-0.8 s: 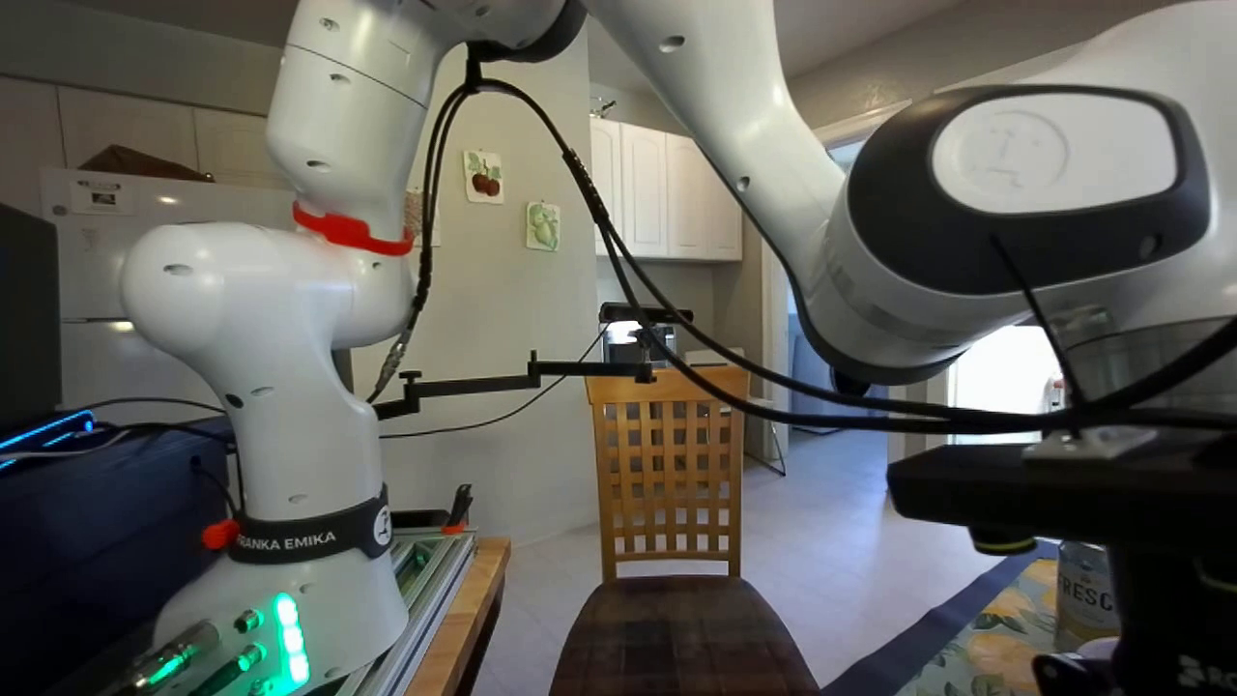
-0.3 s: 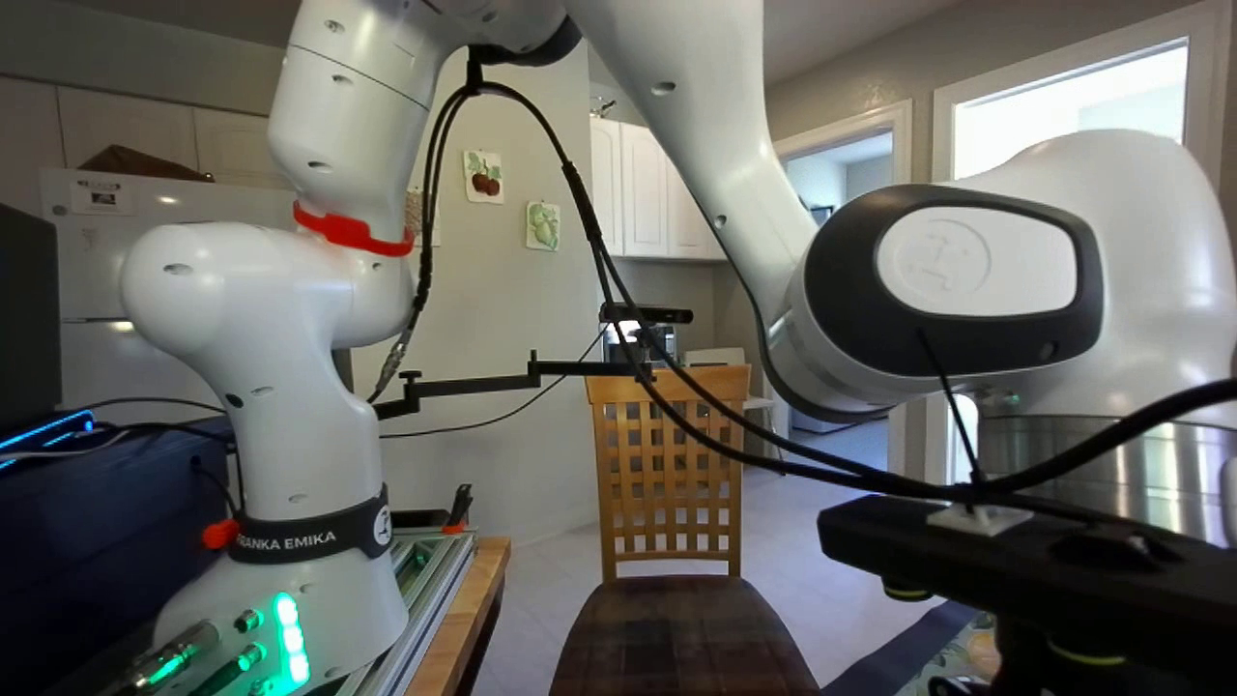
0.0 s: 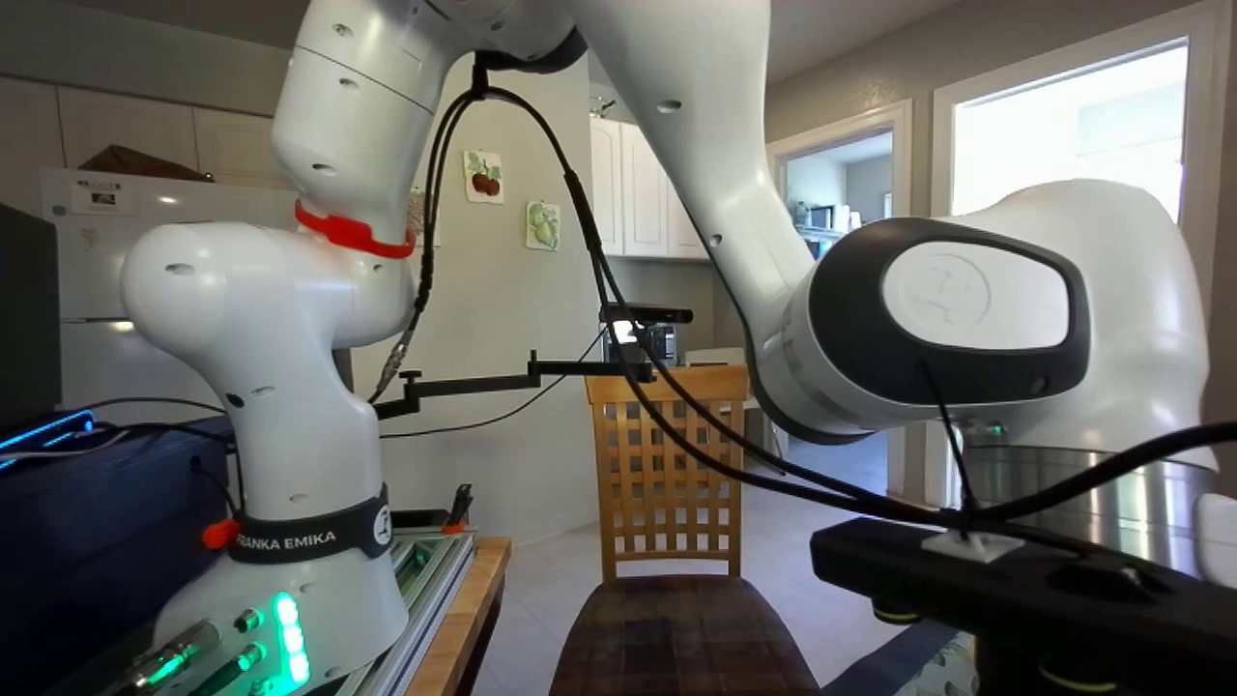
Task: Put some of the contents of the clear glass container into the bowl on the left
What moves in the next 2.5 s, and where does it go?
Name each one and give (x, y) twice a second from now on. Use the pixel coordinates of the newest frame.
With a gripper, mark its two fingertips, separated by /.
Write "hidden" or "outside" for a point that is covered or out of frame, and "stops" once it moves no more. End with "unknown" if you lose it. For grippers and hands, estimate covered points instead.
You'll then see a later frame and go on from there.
gripper: outside outside outside outside outside outside/(1072, 583)

